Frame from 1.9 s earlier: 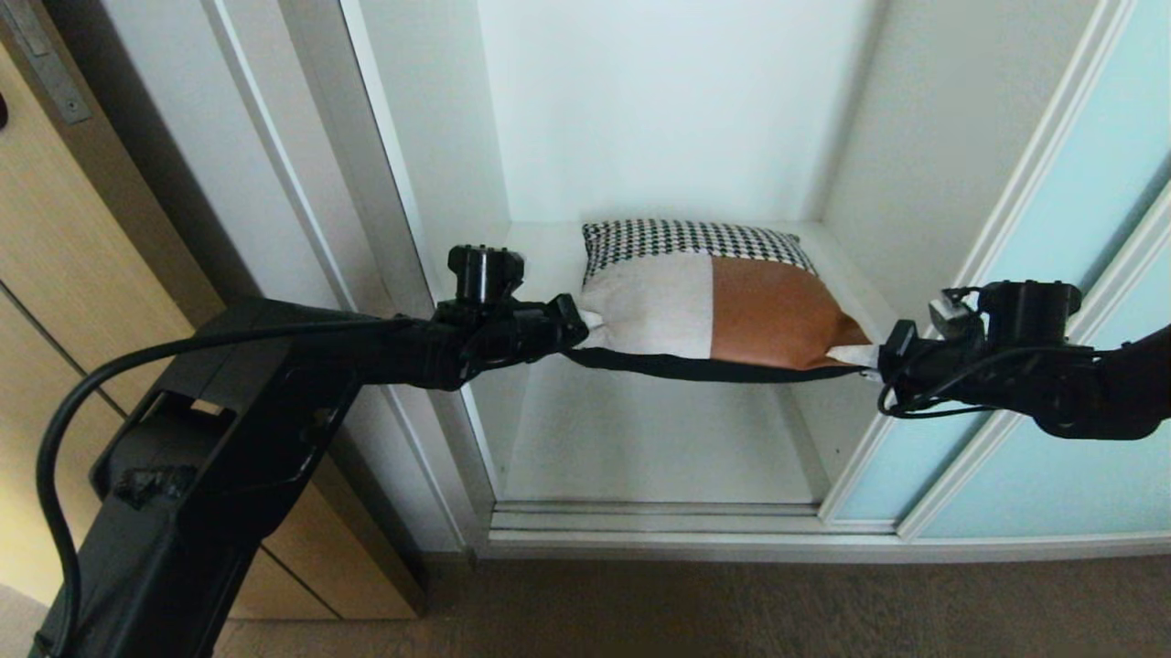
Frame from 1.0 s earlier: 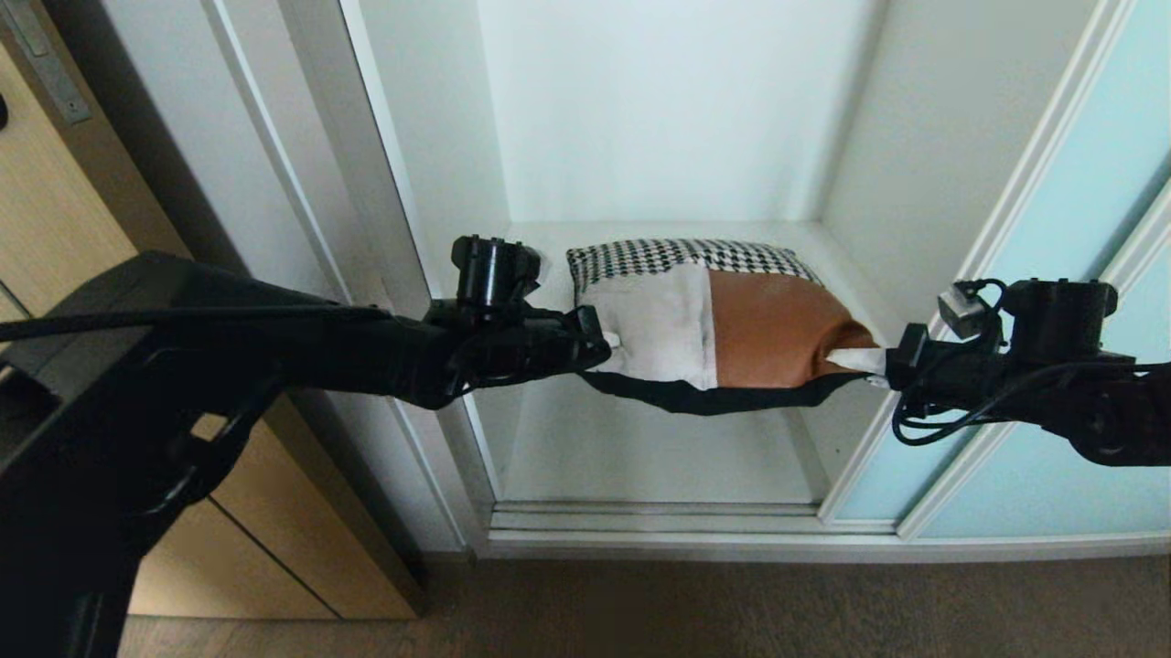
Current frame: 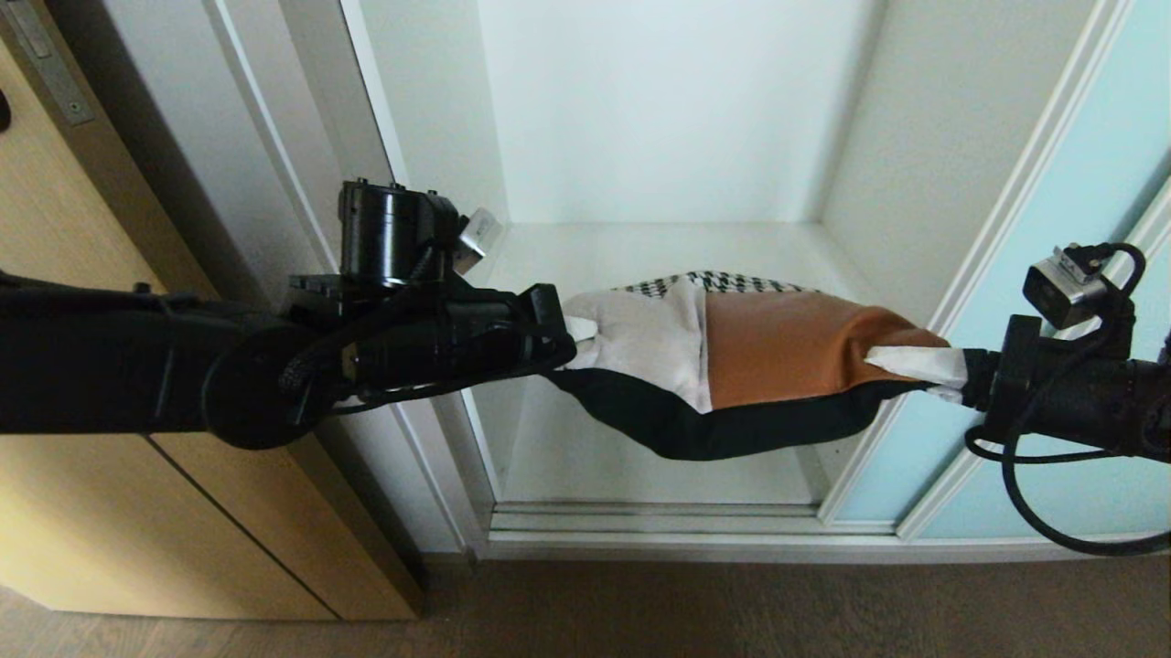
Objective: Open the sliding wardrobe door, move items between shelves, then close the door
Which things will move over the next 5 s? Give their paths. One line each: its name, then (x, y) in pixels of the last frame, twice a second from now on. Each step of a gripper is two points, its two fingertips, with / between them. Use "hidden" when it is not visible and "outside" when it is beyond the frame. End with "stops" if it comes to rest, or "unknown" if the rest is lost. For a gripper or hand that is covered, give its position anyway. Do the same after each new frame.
patchwork cushion with houndstooth, grey and brown panels: (736, 362) (742, 415) (748, 468) (739, 499) (736, 504) (738, 506) (742, 512) (745, 514) (750, 519) (750, 516) (749, 502)
robot's left gripper: (584, 329)/(591, 325) (553, 353)/(561, 349) (542, 380)/(550, 377) (544, 415)/(552, 412) (551, 421)/(559, 419) (554, 421)/(562, 418) (557, 413)/(565, 410) (559, 422)/(567, 420) (565, 432)/(574, 431) (572, 431)/(580, 429) (579, 410)/(587, 409)
robot's right gripper: (873, 344)/(873, 350) (926, 364)/(925, 370) (945, 389)/(944, 395) (922, 406)/(921, 411) (919, 415)/(918, 421) (915, 439)/(915, 443) (918, 437)/(917, 442) (913, 445)/(912, 450) (910, 447)/(909, 452) stops

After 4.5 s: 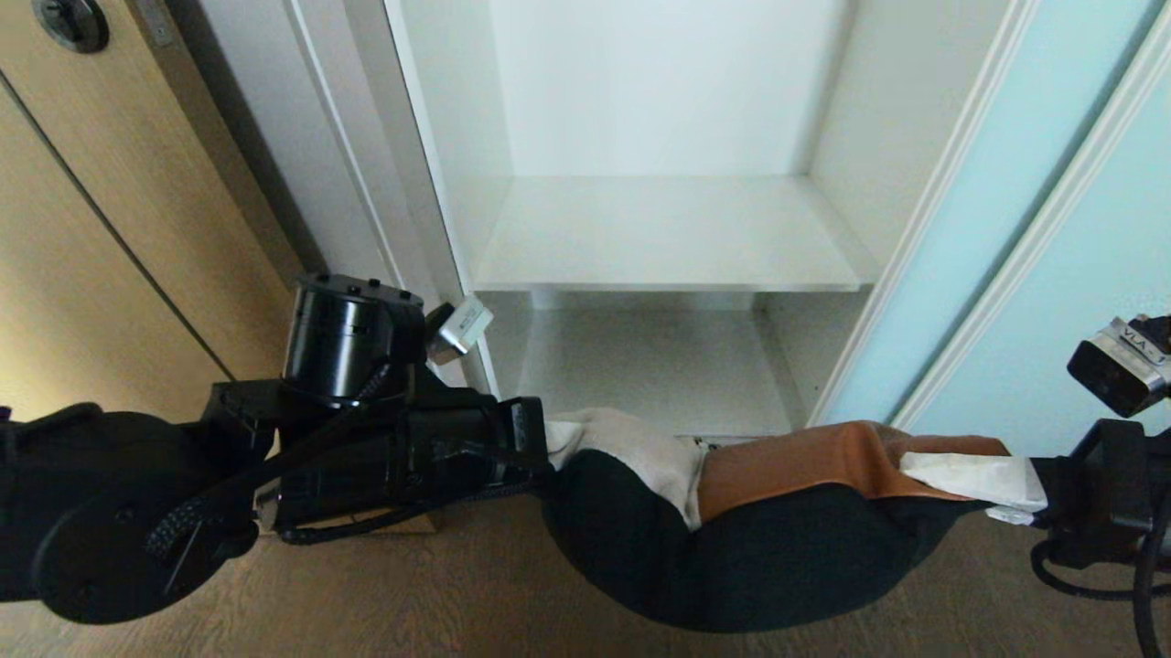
patchwork cushion with houndstooth, grey and brown panels: (750, 517) (749, 503) (747, 488) (743, 483) (743, 468) (736, 458) (708, 398) (687, 342) (683, 300) (678, 291) (668, 329)
robot's left gripper: (571, 431)/(580, 429) (579, 412)/(587, 410) (581, 404)/(589, 402) (583, 405)/(592, 403) (587, 396)/(595, 394) (584, 386)/(592, 384) (570, 347)/(578, 344) (557, 278)/(564, 275) (544, 202)/(551, 198) (559, 260)/(565, 257) (555, 315)/(561, 313)
robot's right gripper: (906, 448)/(905, 452) (901, 447)/(901, 452) (902, 441)/(901, 445) (888, 446)/(888, 451) (880, 440)/(880, 445) (865, 437)/(866, 442) (837, 366)/(838, 371) (807, 289)/(808, 294) (809, 220)/(810, 224) (773, 269)/(776, 271) (759, 317)/(761, 319)

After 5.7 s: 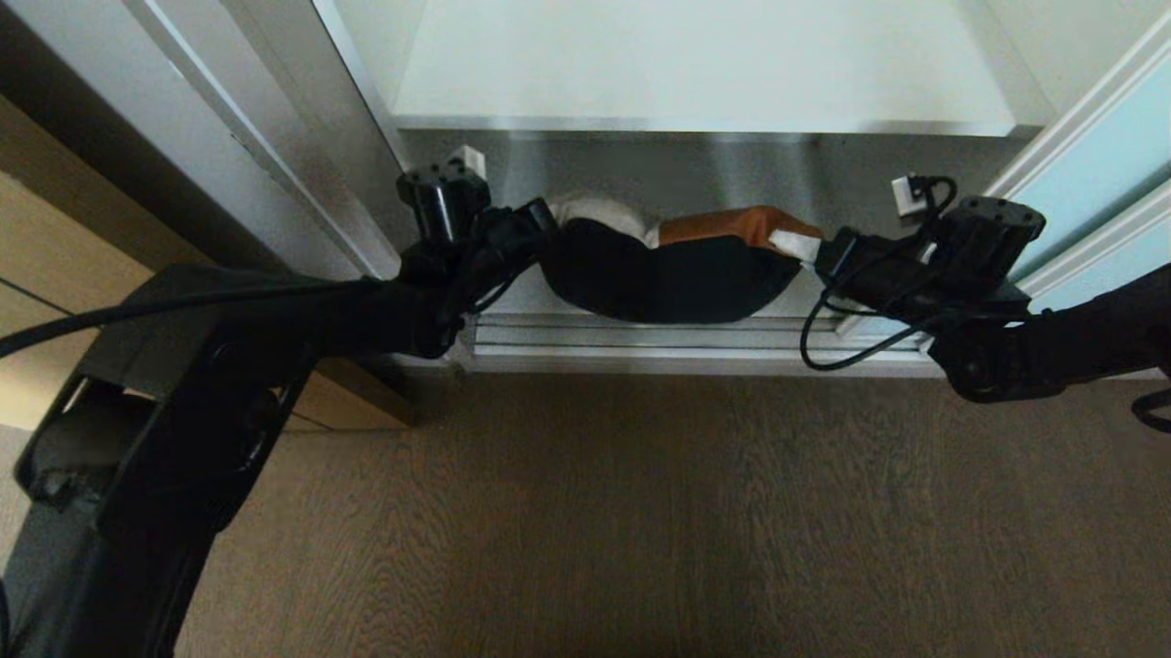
patchwork cushion with houndstooth, grey and brown panels: (671, 260) (679, 225) (655, 278) (644, 297) (637, 303) stops
robot's left gripper: (549, 209)/(555, 206) (551, 190)/(557, 187) (556, 306)/(561, 305) (551, 359)/(556, 357) (554, 367)/(560, 365) (546, 356)/(551, 355) (517, 340)/(523, 339) (502, 345)/(526, 341) (490, 326)/(533, 314) (524, 358)/(556, 342) (562, 405)/(563, 404)
robot's right gripper: (776, 228)/(778, 230) (784, 195)/(786, 197) (755, 297)/(757, 299) (751, 340)/(753, 342) (752, 347)/(755, 350) (747, 357)/(750, 360) (739, 361)/(742, 363) stops

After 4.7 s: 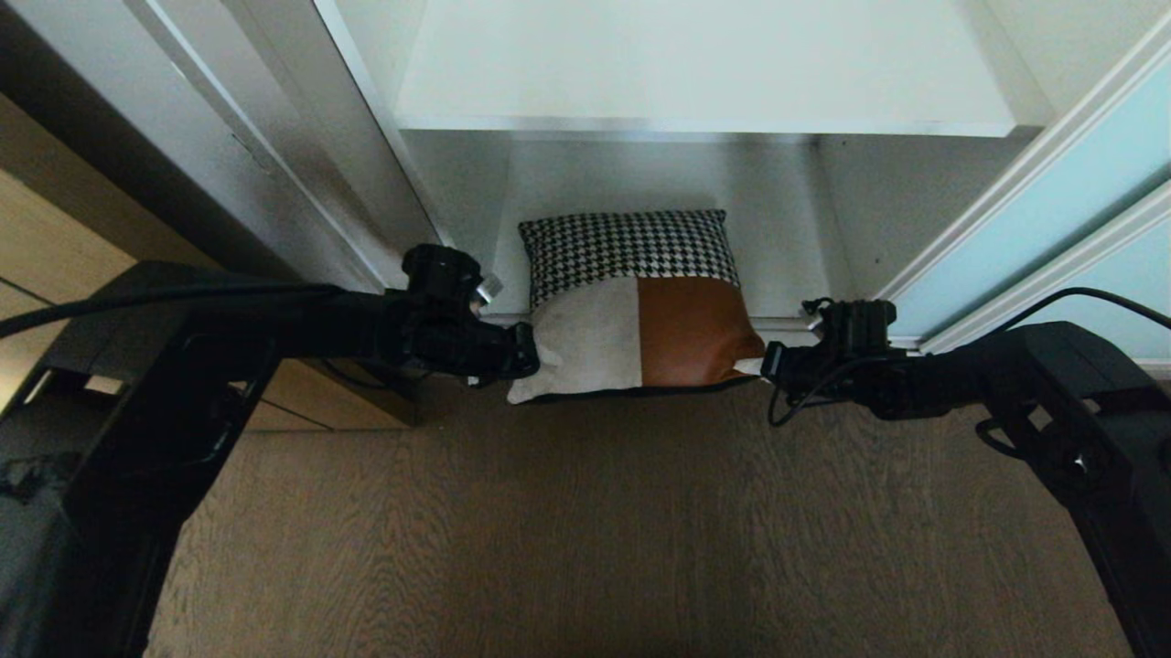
robot's left gripper: (539, 369)/(558, 360) (565, 431)/(566, 431) (555, 403)/(556, 403) (547, 365)/(548, 365) (548, 370)/(549, 370) (547, 369)/(548, 369) (548, 368)/(549, 368) (548, 368)/(549, 368) (546, 359)/(547, 359) stops
robot's right gripper: (736, 359)/(739, 361) (733, 359)/(736, 361) (733, 358)/(736, 361) (731, 359)/(734, 361) (727, 357)/(738, 365) (728, 336)/(754, 356) (735, 350)/(746, 357) (690, 399)/(691, 399) (680, 413)/(681, 413) (686, 404)/(687, 404) (695, 379)/(696, 379)

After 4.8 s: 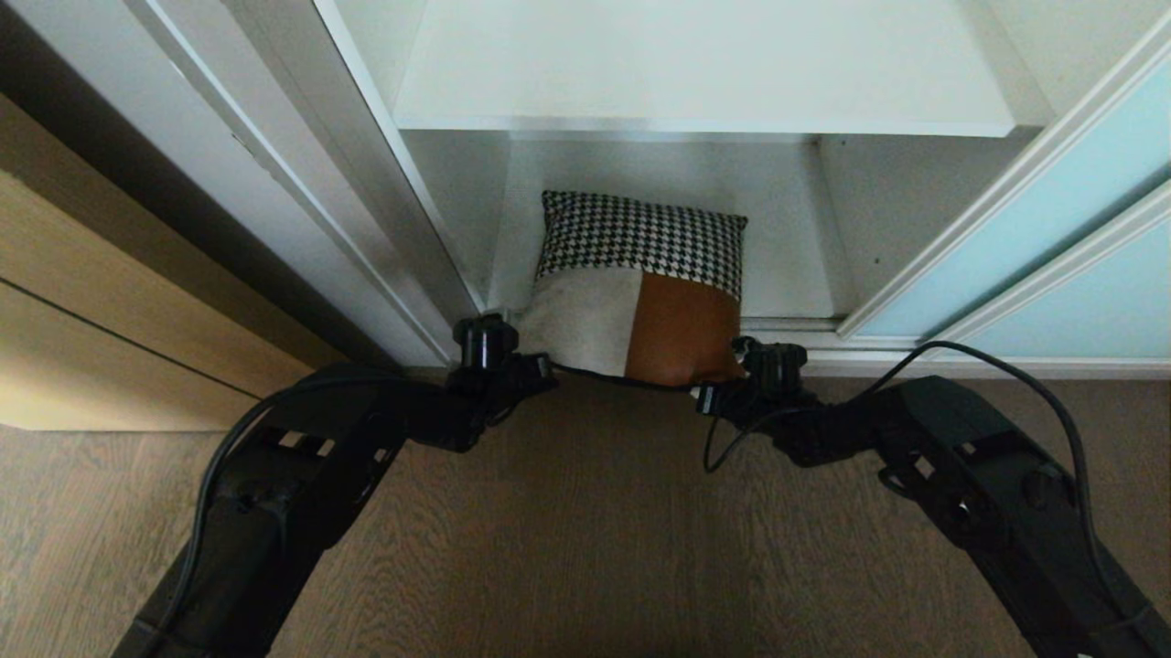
robot's right gripper: (693, 386)/(694, 386) (695, 371)/(696, 371) (703, 364)/(704, 364) (703, 365)/(704, 365) (703, 363)/(704, 363) (703, 360)/(703, 361) (698, 363)/(699, 363) (698, 365)/(699, 365) (698, 364)/(699, 364) (698, 365)/(699, 365) (691, 371)/(692, 372)

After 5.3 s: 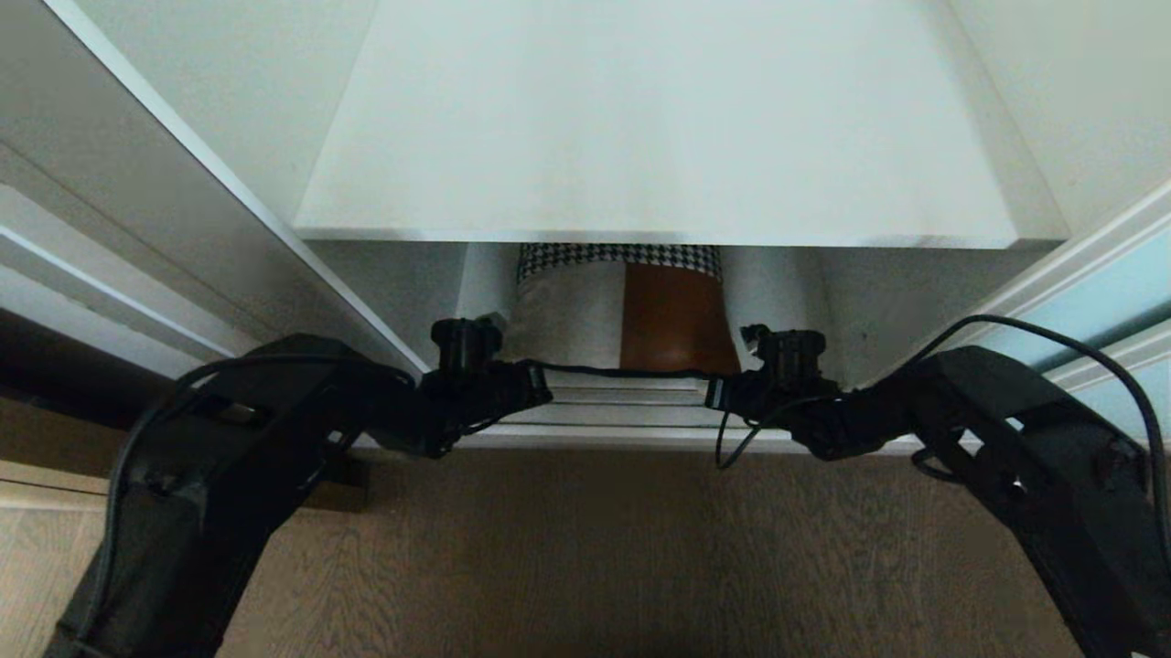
robot's left gripper: (542, 375)/(543, 375) (538, 381)/(539, 381) (478, 357)/(479, 357) (347, 345)/(349, 344) (177, 398)/(179, 398) (15, 526)/(18, 525) outside outside stops
robot's right gripper: (698, 381)/(699, 381) (721, 402)/(722, 402) (786, 409)/(787, 409) (954, 440)/(955, 440) outside outside outside outside outside outside outside

